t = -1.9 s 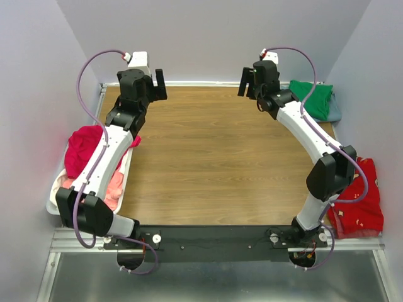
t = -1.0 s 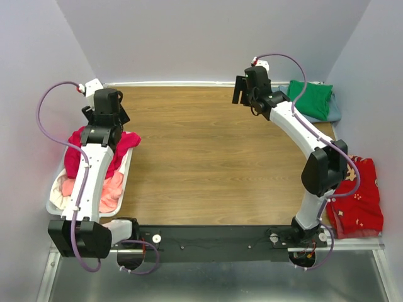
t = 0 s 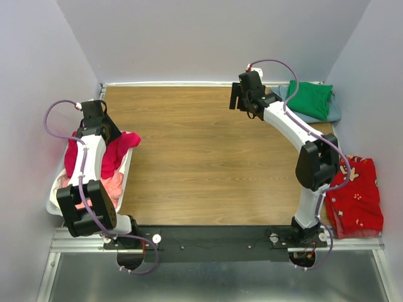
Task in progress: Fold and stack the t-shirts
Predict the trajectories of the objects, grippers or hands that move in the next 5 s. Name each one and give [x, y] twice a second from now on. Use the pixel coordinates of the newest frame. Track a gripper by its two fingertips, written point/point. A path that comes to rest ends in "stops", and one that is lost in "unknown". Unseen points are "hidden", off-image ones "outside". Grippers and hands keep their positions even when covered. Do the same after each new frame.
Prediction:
magenta t-shirt: [97, 153] [97, 152] [97, 152] [103, 138] [132, 107] [192, 101] [223, 122] [228, 137] stops
robot's left gripper: [111, 138]/[117, 134] [113, 144]/[120, 140] [116, 141]/[116, 141] [109, 112]/[109, 112] [137, 48]/[137, 48] [188, 28]/[188, 28] [176, 82]/[189, 83] [181, 92]/[198, 93] [213, 110]/[223, 114] [220, 121]/[227, 124] [220, 124]/[225, 127]
robot's right gripper: [234, 104]/[250, 106] [233, 105]/[250, 107] [233, 105]/[250, 107] [234, 101]/[251, 103] [249, 77]/[267, 81] [265, 79]/[282, 84] [261, 93]/[277, 98] [253, 114]/[267, 117] [249, 131]/[262, 135] [247, 139]/[255, 142] [249, 140]/[249, 140]

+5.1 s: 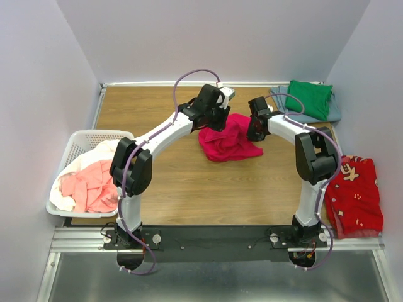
magenta t-shirt: [229, 137] [235, 139] [235, 139] [235, 139] [235, 137] [238, 121] [207, 94] [210, 87] [218, 92] [220, 121] [213, 177]
robot's left gripper: [220, 124]/[225, 127] [236, 130]/[240, 134] [237, 129]/[242, 133] [237, 133]/[237, 133] [224, 122]/[224, 122] [179, 79]/[179, 79] [131, 45]/[131, 45] [119, 28]/[119, 28] [103, 37]/[103, 37] [82, 25]/[82, 25] [152, 105]/[152, 105]
robot's right gripper: [251, 139]/[251, 139] [254, 137]/[254, 137] [253, 138]/[253, 138] [253, 138]/[253, 138] [256, 134]/[256, 134] [275, 110]/[275, 110] [295, 78]/[295, 78] [316, 41]/[316, 41] [355, 36]/[355, 36] [373, 23]/[373, 23] [268, 109]/[268, 109]

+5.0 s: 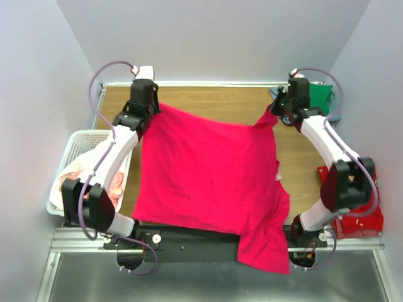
magenta t-shirt: [213, 178] [209, 166] [207, 160] [207, 160] [207, 160] [207, 159] [208, 156] [210, 129] [220, 95] [236, 95] [234, 108]
robot's left gripper: [152, 103]/[152, 103] [153, 98]/[153, 98] [149, 91]/[149, 91] [148, 90]/[148, 90] [149, 91]/[149, 91] [149, 89]/[149, 89] [149, 83]/[149, 83] [142, 64]/[142, 64] [131, 26]/[131, 26] [124, 52]/[124, 52] [119, 54]/[119, 54]
robot's right gripper: [270, 107]/[270, 107] [254, 98]/[254, 98] [246, 88]/[255, 91] [259, 111]/[264, 113] [259, 112]/[263, 114] [258, 115]/[258, 115] [272, 102]/[272, 102] [294, 61]/[294, 61] [321, 28]/[321, 28] [362, 23]/[362, 23] [359, 8]/[359, 8]

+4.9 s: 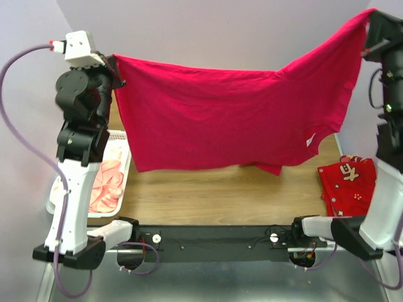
magenta t-shirt: [235, 113] [229, 90] [234, 80] [233, 108] [220, 159] [214, 164] [212, 150] stops
robot's left gripper: [113, 56]/[113, 56] [132, 41]/[132, 41] [120, 46]/[120, 46] [79, 42]/[79, 42] [142, 94]/[142, 94] [157, 105]/[157, 105] [151, 88]/[151, 88] [148, 87]/[148, 87] [149, 90]/[149, 90] [148, 91]/[148, 91] [145, 92]/[145, 92]
robot's right gripper: [373, 10]/[373, 10] [324, 14]/[324, 14] [352, 19]/[352, 19] outside [296, 54]/[296, 54] [264, 86]/[264, 86] [261, 73]/[261, 73] [261, 76]/[261, 76] [264, 84]/[264, 84] [273, 93]/[273, 93] [279, 103]/[279, 103]

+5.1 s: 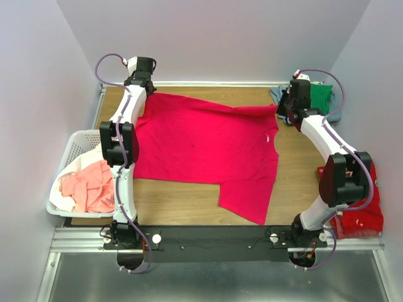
magenta t-shirt: [210, 149] [210, 154] [209, 155] [209, 157] [209, 157] [209, 157] [209, 157] [209, 157] [209, 156] [220, 160] [231, 160]
robot's left gripper: [144, 94]/[144, 94] [145, 105]/[145, 105] [146, 112]/[146, 112] [145, 117]/[145, 117] [146, 127]/[146, 127] [146, 128]/[146, 128] [145, 126]/[145, 126] [143, 113]/[143, 113] [142, 113]/[142, 113] [147, 120]/[147, 120] [164, 123]/[164, 123]
robot's right gripper: [280, 107]/[280, 107] [281, 121]/[281, 121] [282, 124]/[282, 124] [281, 131]/[281, 131] [277, 142]/[277, 142] [273, 155]/[276, 156] [271, 147]/[280, 150] [263, 142]/[270, 145] [264, 143]/[268, 145] [280, 145]/[283, 146] [289, 144]/[292, 145]

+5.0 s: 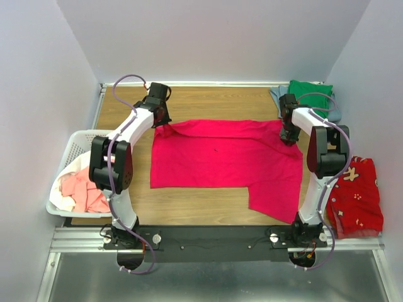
robot's left gripper: [164, 123]/[164, 123] [172, 133]/[172, 133] [165, 151]/[165, 151] [165, 139]/[165, 139] [166, 141]/[166, 141] [166, 140]/[166, 140] [164, 133]/[164, 133] [163, 134]/[163, 134] [161, 130]/[161, 130] stops
robot's right gripper: [289, 144]/[292, 145] [289, 144]/[291, 145] [289, 144]/[290, 145] [290, 142]/[290, 142] [284, 129]/[291, 132] [278, 128]/[285, 130] [289, 137]/[296, 140] [296, 150]/[302, 153] [299, 152]/[305, 156] [298, 154]/[303, 157] [298, 149]/[303, 152]

